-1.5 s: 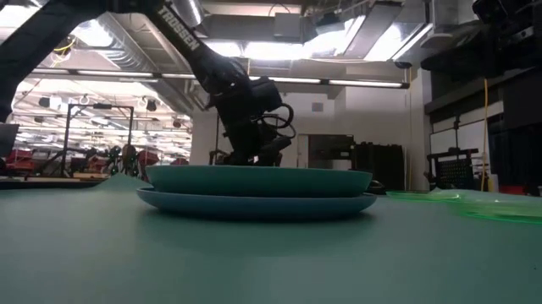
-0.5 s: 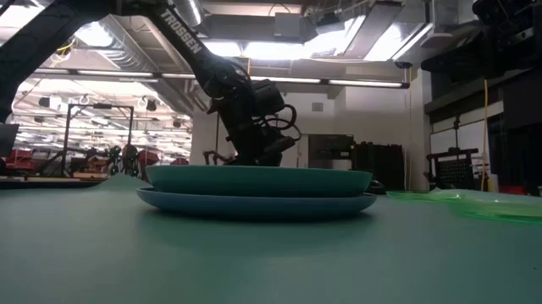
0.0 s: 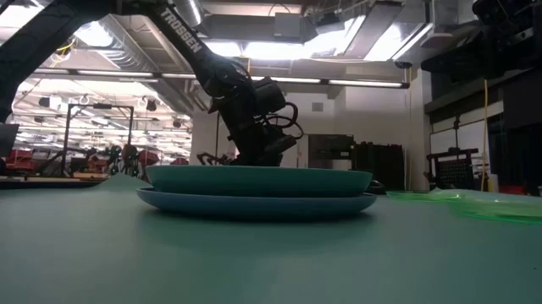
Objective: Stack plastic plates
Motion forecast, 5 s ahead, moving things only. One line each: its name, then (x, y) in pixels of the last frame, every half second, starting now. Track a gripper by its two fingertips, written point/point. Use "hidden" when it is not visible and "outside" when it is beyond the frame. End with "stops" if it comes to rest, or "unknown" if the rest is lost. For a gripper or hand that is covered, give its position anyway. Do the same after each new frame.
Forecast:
translucent blue plate: hidden hidden (281, 109) (267, 127) (243, 157) (241, 162) hidden hidden hidden hidden hidden
robot's left gripper: (275, 194)/(275, 194) (278, 169)/(279, 169) (274, 113)/(274, 113) (249, 111)/(249, 111) (240, 142)/(240, 142) (239, 150)/(240, 149) (267, 84)/(268, 81) (296, 37)/(295, 30) (290, 28)/(288, 18) (291, 31)/(289, 23) (289, 35)/(287, 27)
robot's right gripper: (428, 62)/(428, 62) (428, 62)/(428, 62) (429, 62)/(429, 62) (430, 62)/(430, 62) (429, 61)/(429, 61) (429, 61)/(429, 61) (428, 65)/(428, 65) (415, 102)/(415, 102) (437, 145)/(436, 144) (461, 171)/(443, 171) (483, 203)/(461, 203)

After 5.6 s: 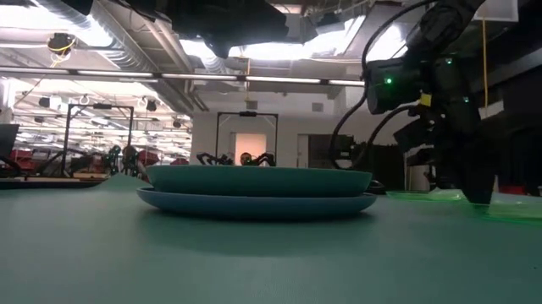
translucent green plate: (515, 211) (483, 187) (358, 130) (267, 110) (244, 139) (246, 150) hidden hidden hidden hidden hidden
translucent green plate: (425, 196) (425, 196) (425, 196) (425, 196) (425, 196) (425, 196) (425, 196) (425, 196) (425, 196) (425, 196) (413, 192)
robot's left gripper: (289, 36)/(287, 28) (271, 23)/(269, 16) (238, 16)/(237, 11) (241, 11)/(242, 6) (242, 8)/(243, 3) stops
robot's right gripper: (487, 207)/(486, 207) (453, 163)/(453, 163) (354, 98)/(354, 98) (285, 108)/(285, 108) (270, 127)/(270, 127) (275, 128)/(275, 132) (343, 80)/(341, 82) (387, 140)/(390, 136) (396, 180)/(399, 175) (399, 194)/(401, 187) (399, 198)/(400, 194)

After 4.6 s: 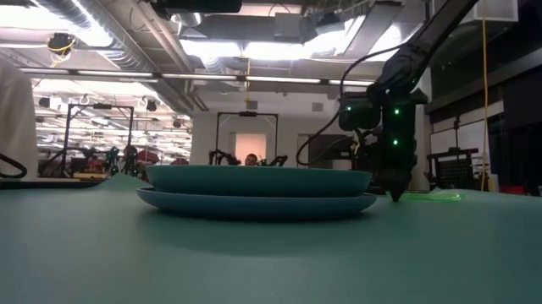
translucent green plate: (425, 196) (411, 191) (396, 187) (365, 159) (311, 128) (275, 136) hidden hidden hidden hidden hidden
robot's left gripper: (243, 7)/(245, 1) (243, 7)/(245, 2) (243, 7)/(245, 2) (243, 7)/(245, 2) (243, 7)/(245, 1) (248, 10)/(249, 3) (248, 10)/(249, 4) (248, 10)/(249, 4) (247, 18)/(248, 13) (271, 32)/(270, 26) (252, 52)/(251, 48)
robot's right gripper: (398, 196)/(400, 189) (399, 197)/(399, 196) (394, 188)/(394, 188) (374, 151)/(374, 151) (346, 114)/(346, 114) (312, 115)/(312, 115) (297, 151)/(297, 151) (299, 159)/(293, 155) (337, 120)/(321, 116) (412, 85)/(404, 86) (433, 46)/(428, 49)

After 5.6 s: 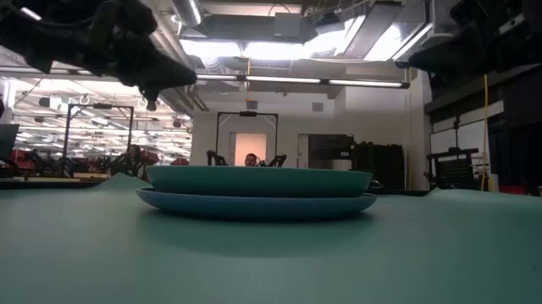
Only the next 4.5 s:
robot's left gripper: (199, 79)/(198, 78) (162, 64)/(161, 64) (145, 62)/(145, 62) (143, 72)/(142, 72) stops
robot's right gripper: (418, 50)/(416, 53) (422, 62)/(422, 62) (434, 67)/(434, 67) (439, 72)/(439, 72) (433, 79)/(433, 79) stops

